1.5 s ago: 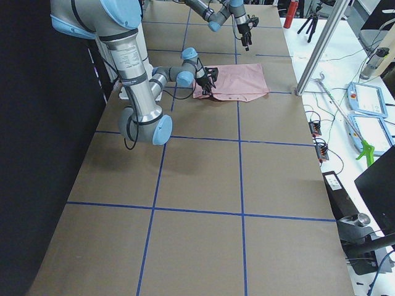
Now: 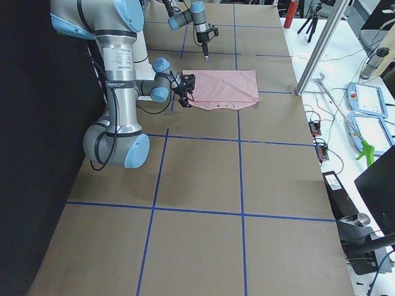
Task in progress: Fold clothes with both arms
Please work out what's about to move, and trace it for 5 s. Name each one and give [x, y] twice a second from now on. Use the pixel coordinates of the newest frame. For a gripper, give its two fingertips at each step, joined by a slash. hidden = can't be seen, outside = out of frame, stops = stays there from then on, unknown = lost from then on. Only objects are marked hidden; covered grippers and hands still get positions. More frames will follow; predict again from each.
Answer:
robot's left gripper: [207, 60]/[208, 63] [191, 69]/[193, 72] [185, 71]/[186, 74] [182, 72]/[184, 75] stops
robot's right gripper: [192, 94]/[191, 107] [192, 93]/[190, 105] [191, 90]/[190, 103] [191, 90]/[190, 103] [191, 90]/[190, 103] [191, 90]/[190, 103] [191, 90]/[190, 103] [191, 91]/[190, 103] [192, 87]/[191, 96] [193, 92]/[192, 99] [193, 96]/[192, 102]

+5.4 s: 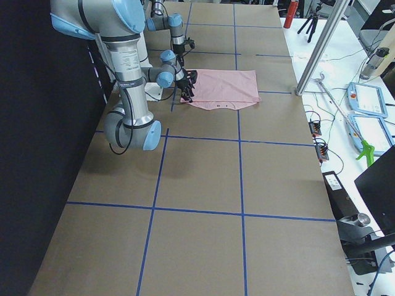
pink shirt: [221, 89] [221, 89] [221, 89] [221, 89] [221, 89] [217, 88] [213, 86] [208, 87] [210, 88] [214, 89] [218, 88]
robot's left gripper: [182, 73]/[182, 73] [182, 73]/[182, 73] [182, 73]/[182, 73] [182, 73]/[182, 73] [182, 73]/[182, 73] [182, 72]/[182, 72] [176, 57]/[176, 57] [176, 46]/[176, 46] [197, 51]/[197, 51] [214, 57]/[214, 57] [231, 61]/[231, 61]
robot's right gripper: [193, 97]/[192, 103] [192, 98]/[191, 103] [192, 98]/[190, 104] [191, 99]/[190, 104] [191, 100]/[190, 103] [191, 99]/[191, 100] [187, 85]/[187, 85] [182, 79]/[182, 80] [200, 81]/[200, 82] [218, 88]/[218, 89] [235, 93]/[235, 94]

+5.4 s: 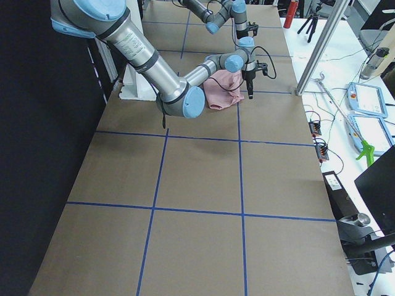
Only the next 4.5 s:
robot's left gripper: [245, 54]/[244, 59] [244, 44]/[241, 51] [249, 17]/[243, 24] outside/[239, 1] outside outside stops
robot's right gripper: [250, 92]/[251, 99] [251, 91]/[254, 100] [259, 112]/[265, 124] [252, 152]/[260, 169] [223, 197]/[229, 219] [213, 203]/[216, 227] [208, 204]/[211, 227] stops

